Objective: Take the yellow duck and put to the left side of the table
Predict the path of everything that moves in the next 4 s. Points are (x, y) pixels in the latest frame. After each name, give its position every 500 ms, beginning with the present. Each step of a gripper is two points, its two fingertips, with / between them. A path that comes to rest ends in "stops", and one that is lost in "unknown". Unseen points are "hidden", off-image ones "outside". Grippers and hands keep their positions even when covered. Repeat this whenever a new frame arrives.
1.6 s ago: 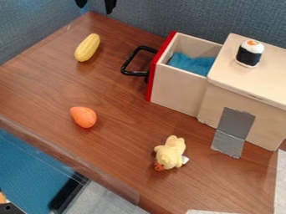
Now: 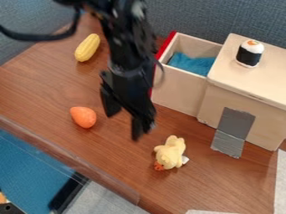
yellow plush duck: (171, 154) (172, 154) (178, 153) (167, 122) (155, 91) (144, 60) (93, 32) (65, 44) (53, 72)
black robot gripper: (109, 116)/(135, 140) (127, 138)/(154, 165) (155, 140)/(184, 168) (149, 114)/(174, 134) (143, 87)/(165, 101) (137, 61)/(156, 68) (86, 34)/(106, 39) (58, 44)/(75, 51) (36, 50)/(61, 57)

